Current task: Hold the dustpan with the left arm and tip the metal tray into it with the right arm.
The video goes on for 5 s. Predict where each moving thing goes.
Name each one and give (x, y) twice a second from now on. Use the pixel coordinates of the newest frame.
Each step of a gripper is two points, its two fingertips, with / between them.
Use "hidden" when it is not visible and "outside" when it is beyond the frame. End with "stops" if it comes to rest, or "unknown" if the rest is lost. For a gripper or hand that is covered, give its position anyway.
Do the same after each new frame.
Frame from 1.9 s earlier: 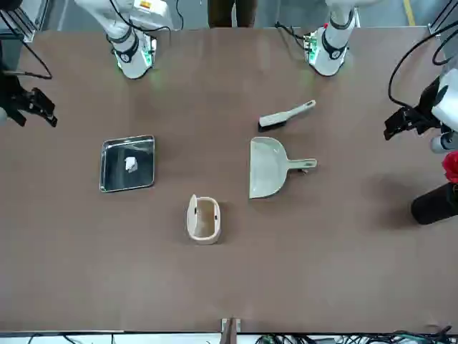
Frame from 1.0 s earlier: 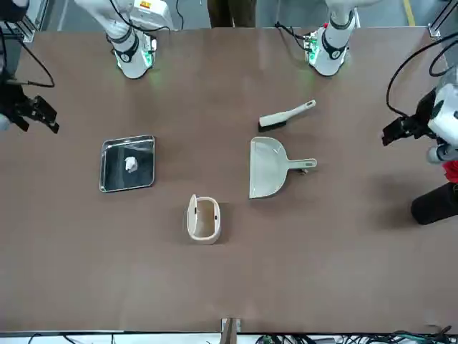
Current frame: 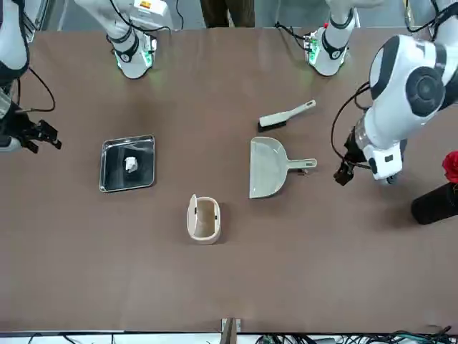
left gripper: (60, 148)/(37, 152) (75, 163)/(56, 169) (89, 166)/(72, 172) (96, 167)/(81, 173) (102, 168)/(91, 174) (107, 169)/(99, 175) (107, 170)/(103, 174) (107, 171)/(105, 174) (107, 172)/(106, 174) (107, 171)/(107, 173) (110, 171)/(109, 173)
right gripper: (343, 185)/(335, 177) (331, 181)/(323, 176) (319, 182)/(311, 178) (315, 182)/(309, 174) (310, 182)/(307, 171) (307, 181)/(305, 168) (306, 178)/(305, 167) stops

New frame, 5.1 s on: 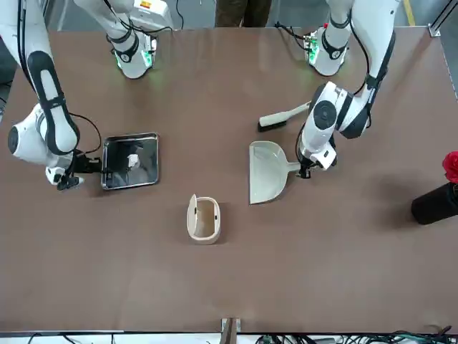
metal tray: (130, 161) (128, 161) (124, 157) (128, 150) (141, 144) (154, 140) (164, 138) (168, 136) (170, 136) (173, 141) (167, 145)
pale green dustpan: (271, 171) (268, 169) (249, 158) (224, 150) (206, 152) (202, 155) stops
crumpled white paper: (134, 161) (130, 160) (127, 157) (131, 151) (147, 147) (170, 151) (189, 160) (192, 160) (190, 156) (192, 157) (185, 161)
left gripper: (111, 171)/(110, 173) (107, 170)/(107, 172) (101, 167)/(100, 169) (101, 159)/(100, 161) (113, 150)/(112, 153) (128, 142)/(128, 144) (141, 134)/(140, 136) (151, 127)/(149, 129) (161, 122)/(159, 123) (166, 121)/(163, 122) (160, 123)/(157, 124)
right gripper: (305, 178)/(304, 170) (302, 177)/(301, 169) (282, 166)/(282, 158) (255, 161)/(255, 153) (237, 163)/(237, 155) (232, 165)/(232, 157) stops

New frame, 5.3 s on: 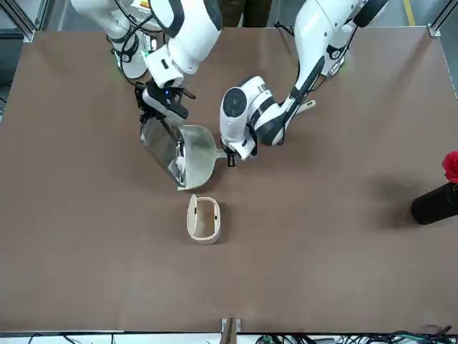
metal tray: (164, 148) (168, 148) (167, 150) (167, 151) (157, 146) (145, 140) (125, 133) (109, 134) (110, 143) (120, 146) (127, 150)
pale green dustpan: (200, 156) (200, 156) (200, 156) (200, 157) (202, 157) (205, 156) (214, 152) (229, 153) (244, 159) (248, 161) (252, 173)
crumpled white paper: (180, 164) (182, 164) (207, 148) (207, 148) (209, 148) (212, 147) (220, 144) (235, 144) (251, 149) (255, 152) (259, 163)
left gripper: (156, 124)/(154, 125) (158, 121)/(156, 122) (157, 121)/(155, 123) (155, 125)/(153, 127) (142, 123)/(140, 125) (124, 123)/(121, 125) (90, 126)/(88, 129) (74, 133)/(74, 136) (83, 148)/(82, 151) (95, 153)/(94, 156) (104, 157)/(103, 160)
right gripper: (232, 166)/(232, 158) (231, 166)/(231, 158) (232, 166)/(232, 158) (232, 166)/(232, 158) (233, 166)/(233, 158) (236, 165)/(236, 157) (246, 161)/(246, 153) (265, 164)/(264, 155) (283, 170)/(283, 161) (291, 177)/(290, 166) (297, 194)/(295, 182)

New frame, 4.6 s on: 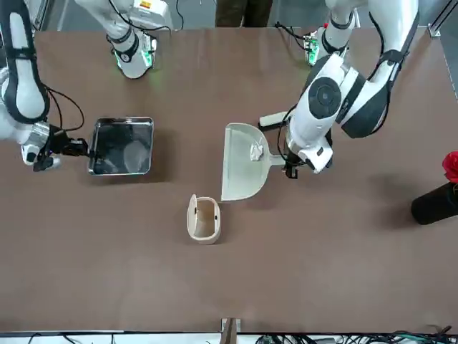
metal tray: (122, 146) (128, 151) (130, 155) (131, 159) stops
pale green dustpan: (248, 161) (253, 176) (249, 183) (245, 190) (243, 203) (241, 229) (240, 250) (232, 240) stops
crumpled white paper: (256, 152) (260, 166) (255, 172) (251, 178) (248, 189) (245, 213) (244, 231) (236, 223) (237, 219) (235, 219) (230, 218)
left gripper: (97, 154)/(97, 157) (106, 158)/(105, 161) (107, 160)/(105, 163) (108, 162)/(106, 165) (107, 164)/(104, 168) (98, 165)/(89, 171) (89, 163)/(74, 168) (76, 149)/(54, 152) (58, 142)/(25, 144) (53, 140)/(18, 142) (50, 138)/(16, 141)
right gripper: (292, 178)/(291, 167) (298, 199)/(296, 186) (294, 202)/(293, 189) (291, 205)/(290, 192) (292, 212)/(290, 199) (290, 226)/(288, 214) (289, 236)/(287, 226) (275, 228)/(274, 218) (274, 225)/(272, 216) (273, 224)/(271, 215) (271, 224)/(268, 214)

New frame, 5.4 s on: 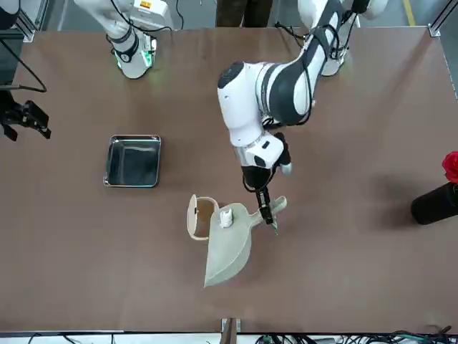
pale green dustpan: (233, 239) (230, 239) (227, 237) (225, 234) (224, 232) (223, 231) (222, 230) (220, 228) (218, 228) stops
crumpled white paper: (226, 218) (225, 219) (220, 218) (216, 215) (216, 213) (217, 213) (217, 214) (217, 214) (216, 213) (215, 213) hidden
left gripper: (49, 138)/(15, 140) (48, 138)/(14, 140) (47, 138)/(14, 140) (47, 138)/(14, 140) (50, 139)/(16, 142) (53, 140)/(21, 143) (57, 142)/(24, 145) stops
right gripper: (269, 223)/(266, 214) (266, 222)/(263, 213) (262, 221)/(258, 211) (259, 219)/(254, 209) (257, 218)/(251, 208) (255, 217)/(249, 207) (253, 217)/(247, 206) (251, 215)/(243, 204) (248, 214)/(241, 203) stops

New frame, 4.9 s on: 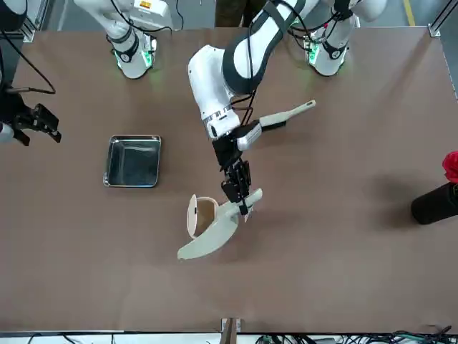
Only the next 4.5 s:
pale green dustpan: (217, 228) (222, 228) (258, 241) (268, 215) (274, 197) (279, 181) (280, 168) stops
right gripper: (245, 214)/(238, 202) (254, 213)/(247, 201) (298, 226)/(295, 216) (309, 205)/(307, 195) (313, 190)/(312, 181) (315, 177)/(314, 168) (314, 168)/(313, 160) (314, 169)/(313, 160) (313, 170)/(313, 161) (309, 175)/(312, 163)

